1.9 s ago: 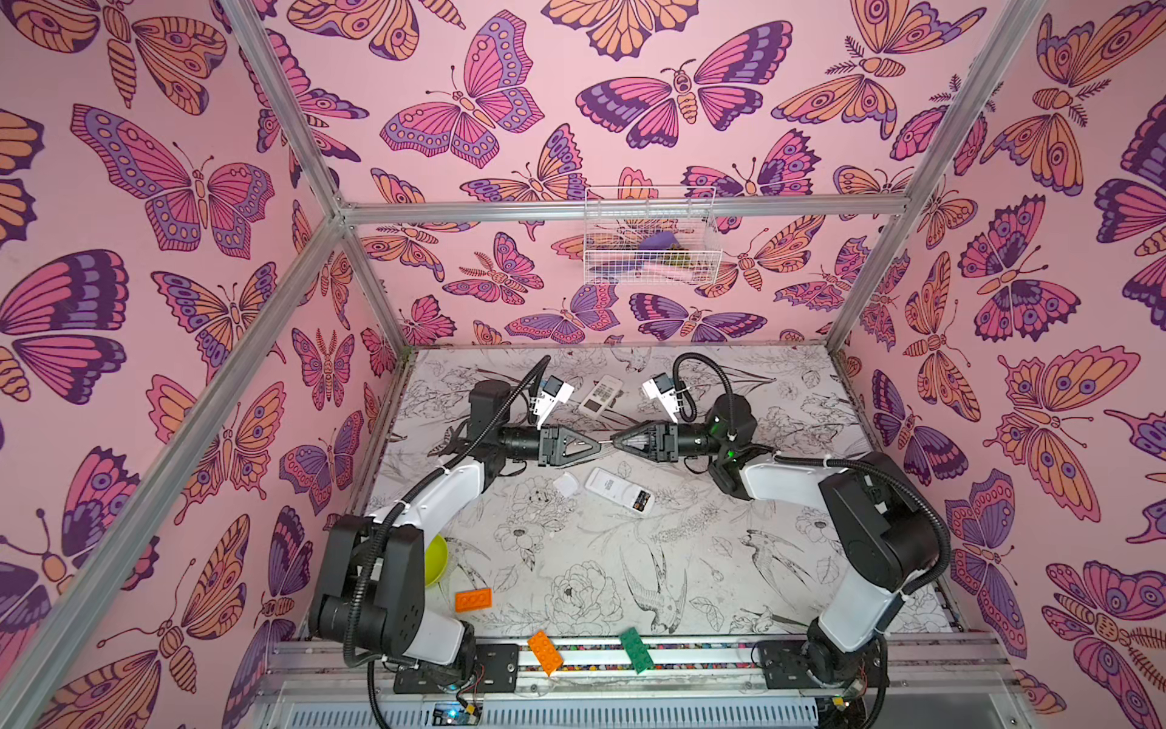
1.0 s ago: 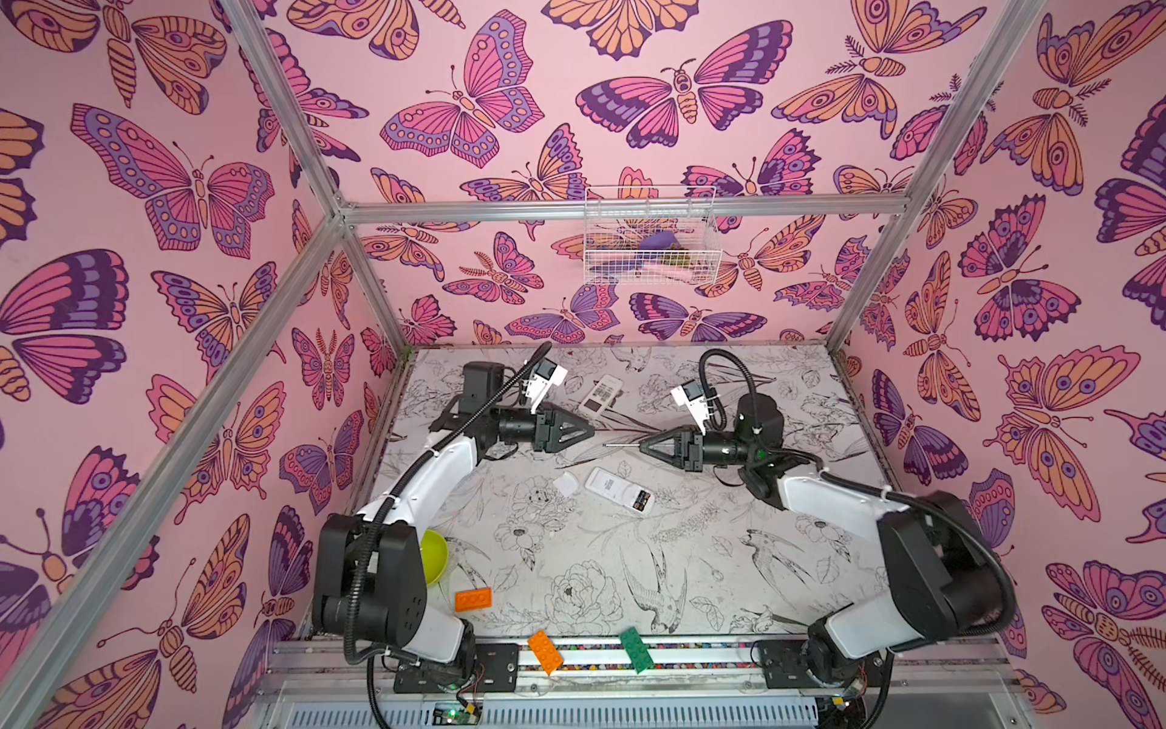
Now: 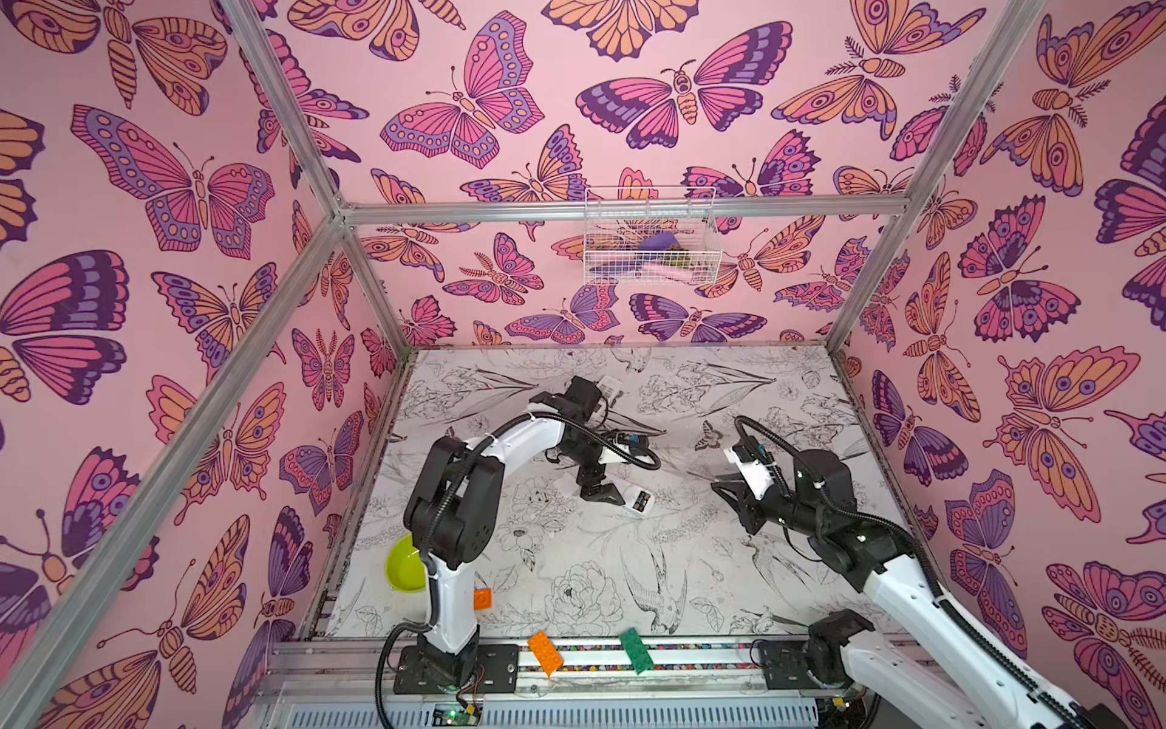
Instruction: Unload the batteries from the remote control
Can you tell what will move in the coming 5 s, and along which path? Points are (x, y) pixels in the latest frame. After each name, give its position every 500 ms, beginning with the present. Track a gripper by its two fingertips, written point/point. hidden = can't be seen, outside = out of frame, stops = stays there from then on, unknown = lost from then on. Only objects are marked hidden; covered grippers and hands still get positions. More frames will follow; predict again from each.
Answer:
white remote control: (619, 490) (619, 490) (618, 493) (609, 520) (605, 531) stops
small black battery: (643, 501) (643, 501) (643, 503) (636, 528) (634, 534) hidden hidden hidden hidden hidden hidden
left gripper: (616, 505)/(625, 499) (610, 514)/(619, 501) (612, 512)/(619, 500) (608, 537)/(614, 523) (607, 546)/(611, 531) (601, 547)/(604, 531) (594, 547)/(597, 531) stops
right gripper: (711, 487)/(712, 481) (712, 485)/(714, 479) (714, 485)/(716, 479) (698, 514)/(700, 508) (685, 539)/(687, 533) (674, 539)/(676, 534) (664, 535)/(665, 529) (652, 521)/(654, 516) (648, 518)/(650, 513) stops

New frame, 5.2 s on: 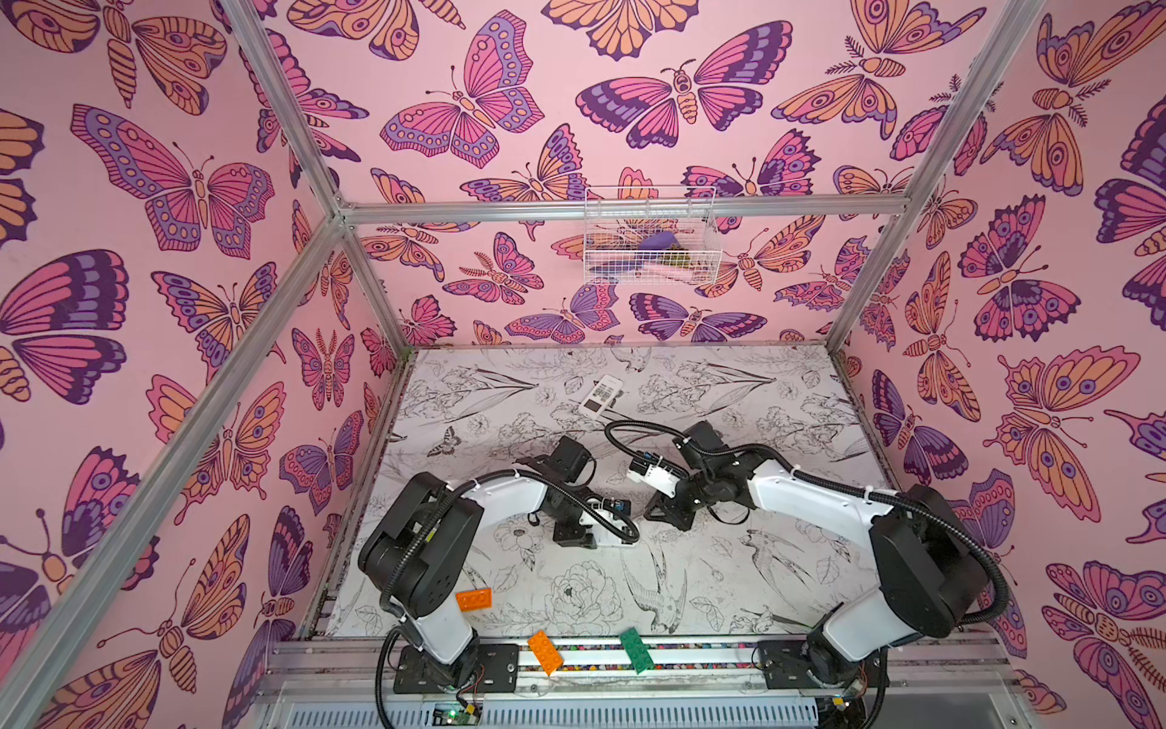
left gripper: (590, 547)/(594, 530) (590, 547)/(594, 530) (590, 547)/(594, 530) (590, 547)/(594, 530) (590, 547)/(594, 530) (590, 547)/(594, 530) (590, 547)/(594, 530) (592, 548)/(595, 530) (597, 547)/(599, 527) (610, 535)/(612, 521) (619, 530)/(620, 520)

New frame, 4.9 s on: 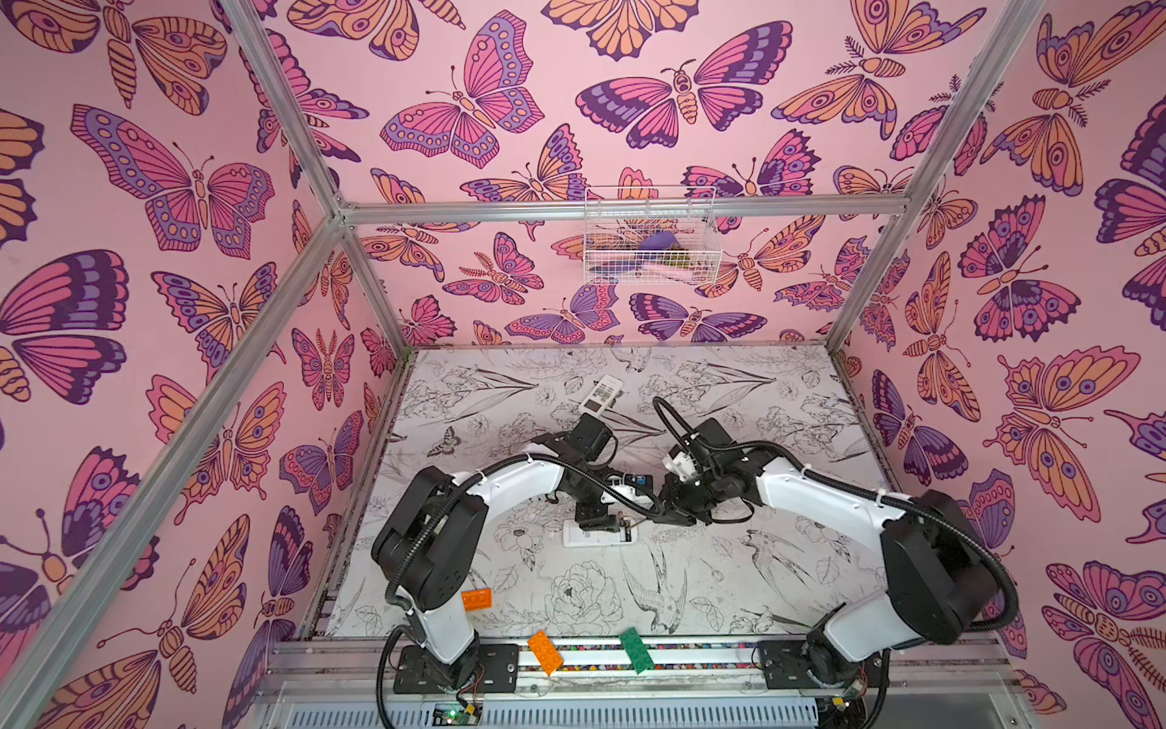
small black battery: (627, 532) (625, 530) (625, 529) (623, 524) (600, 496) (574, 465) (545, 449) (539, 444) (539, 449) (539, 459) (538, 464)
left gripper: (618, 530)/(619, 519) (623, 530)/(623, 521) (623, 527)/(623, 519) (623, 525)/(623, 519) (600, 499)/(603, 492) (574, 468)/(579, 461) (544, 452)/(549, 445) (539, 447)/(543, 440) (539, 452)/(543, 445) (538, 462)/(543, 455) (537, 467)/(543, 460)
right gripper: (647, 519)/(649, 516) (676, 512)/(678, 508) (681, 518)/(683, 514) (685, 516)/(686, 512) (683, 502)/(684, 498) (681, 487)/(681, 481) (707, 470)/(708, 465) (729, 470)/(733, 464) stops

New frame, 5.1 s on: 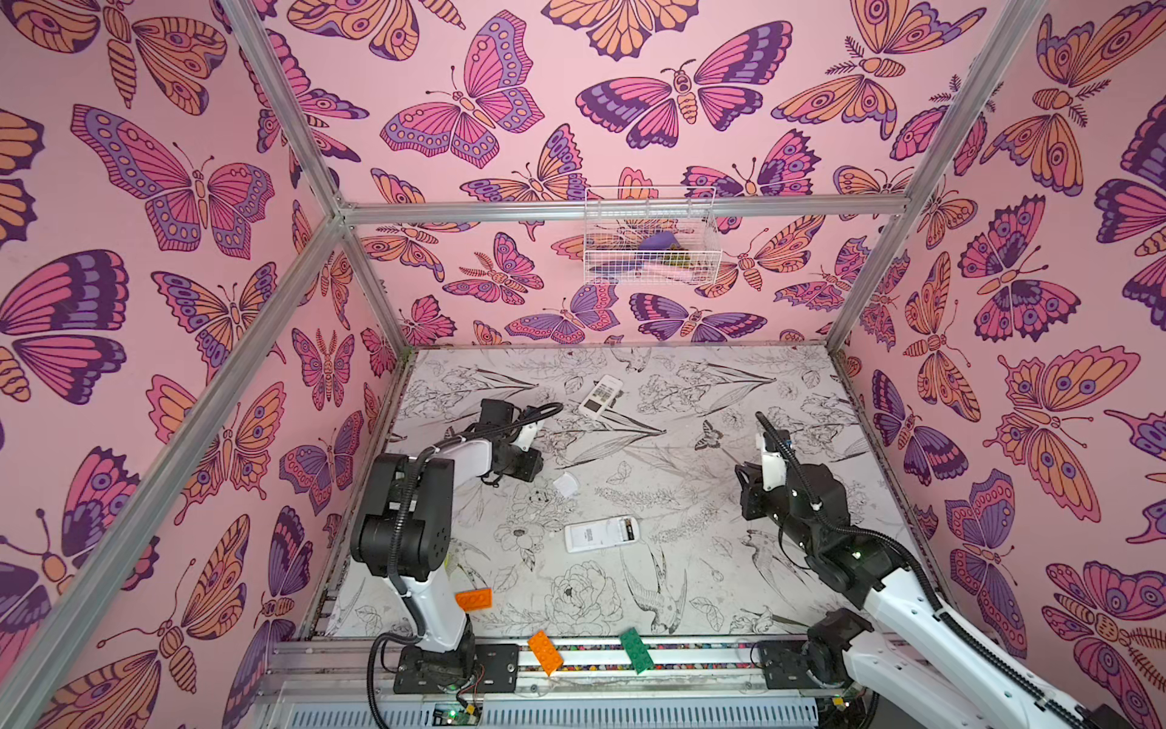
left gripper: (537, 468)/(543, 461) (539, 470)/(546, 457) (549, 475)/(558, 461) (572, 487)/(581, 475) (609, 518)/(616, 508) (629, 544)/(633, 532) (629, 536)/(633, 527) (623, 522)/(628, 515) (611, 518)/(616, 511) (599, 514)/(605, 507) (593, 507)/(598, 500)
right gripper: (734, 470)/(738, 465) (726, 478)/(730, 473) (727, 480)/(731, 476) (736, 479)/(740, 475) (753, 481)/(757, 475) (761, 487)/(767, 481) (759, 487)/(764, 482) (755, 487)/(761, 483) (751, 487)/(756, 484) stops

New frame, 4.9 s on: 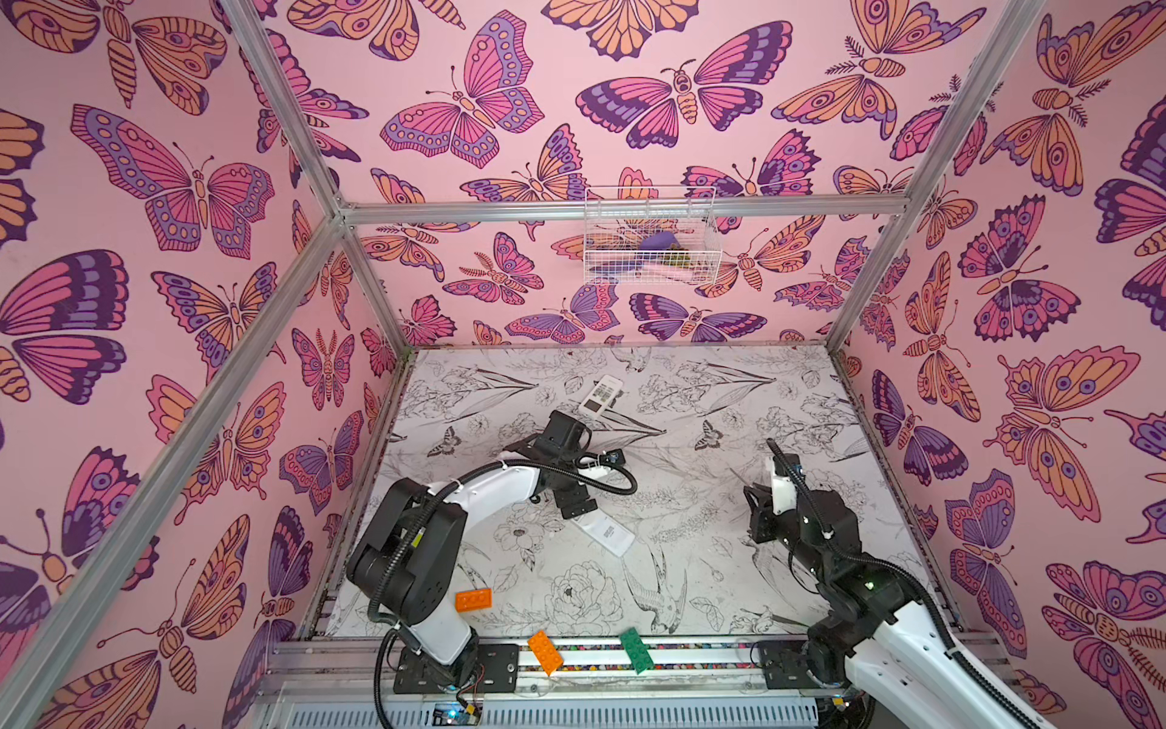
white remote control: (599, 527) (600, 526) (603, 521) (603, 521) (603, 521) (603, 521) (609, 519) (641, 508) (659, 501) stops
left gripper: (592, 510)/(598, 503) (594, 500)/(600, 493) (588, 510)/(594, 504) (588, 507)/(594, 499) (582, 543)/(587, 529) (585, 547)/(590, 531) (591, 539)/(594, 526) (620, 525)/(624, 512) (641, 520)/(644, 504) stops
right gripper: (743, 488)/(749, 485) (741, 490)/(745, 487) (739, 491)/(743, 487) (736, 492)/(740, 488) (735, 492)/(738, 488) (736, 492)/(740, 488) (737, 492)/(740, 489) (740, 495)/(743, 491) (735, 493)/(738, 488) (713, 486)/(715, 482) (692, 487)/(694, 483)

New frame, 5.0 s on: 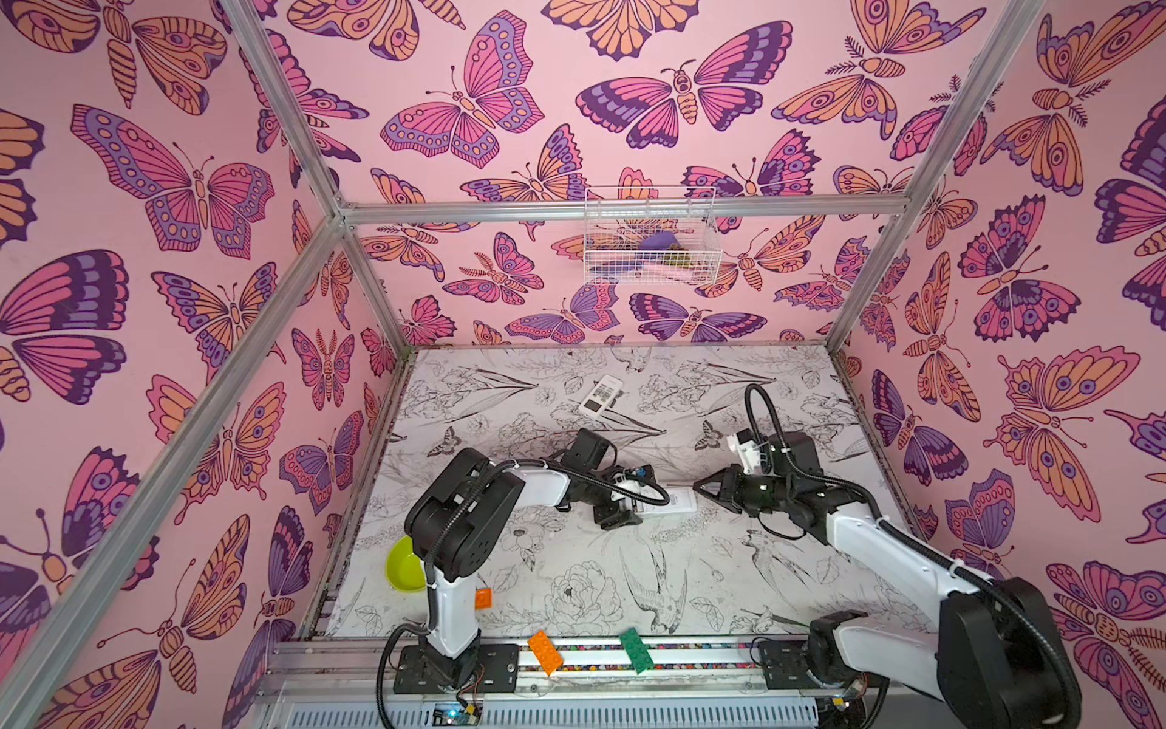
right gripper: (692, 487)/(694, 483) (672, 496)/(674, 492) (669, 496)/(670, 492) (666, 498)/(668, 495) stops

